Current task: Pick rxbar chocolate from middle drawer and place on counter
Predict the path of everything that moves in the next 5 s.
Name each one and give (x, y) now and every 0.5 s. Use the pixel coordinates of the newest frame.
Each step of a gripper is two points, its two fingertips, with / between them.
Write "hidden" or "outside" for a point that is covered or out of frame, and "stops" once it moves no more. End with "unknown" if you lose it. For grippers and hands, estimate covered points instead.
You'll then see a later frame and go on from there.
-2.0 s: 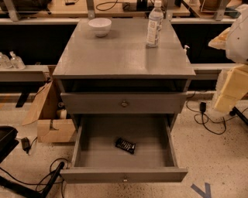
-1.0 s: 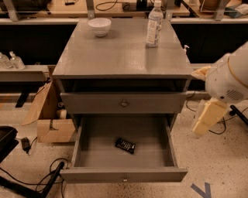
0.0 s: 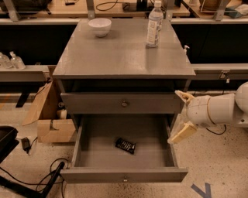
white gripper with yellow fingers: (175, 92)/(168, 142) (164, 99)/(156, 146) (152, 107)/(141, 148) (146, 114)/(133, 148) (141, 121)/(128, 152) (137, 126)/(124, 155) (132, 129)/(120, 157) (130, 132)/(120, 160) (130, 134)/(119, 159) (128, 136)/(120, 156) (126, 138)/(122, 147)

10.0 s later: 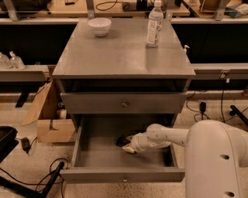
black rxbar chocolate bar: (126, 144) (126, 144) (126, 145) (126, 145) (126, 145) (124, 151) (124, 155) (128, 154) (131, 132) (133, 99) (135, 66)
white gripper with yellow fingers: (126, 138)/(122, 147) (128, 137)/(121, 155) (130, 135)/(121, 163) (128, 137)/(121, 157) (126, 138)/(121, 151) (123, 145)/(120, 155) (123, 148)/(121, 159) (127, 146)/(124, 158) (129, 124)/(126, 135) (131, 92)/(126, 102) (132, 60)/(127, 69)

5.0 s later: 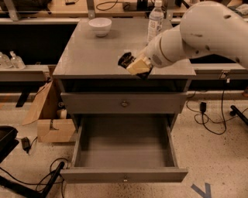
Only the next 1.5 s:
black rxbar chocolate bar: (135, 66) (131, 63) (128, 63) (126, 63)
white gripper with yellow fingers: (132, 60)/(127, 69) (128, 58)/(125, 67) (126, 57)/(123, 65) (124, 57)/(121, 65)

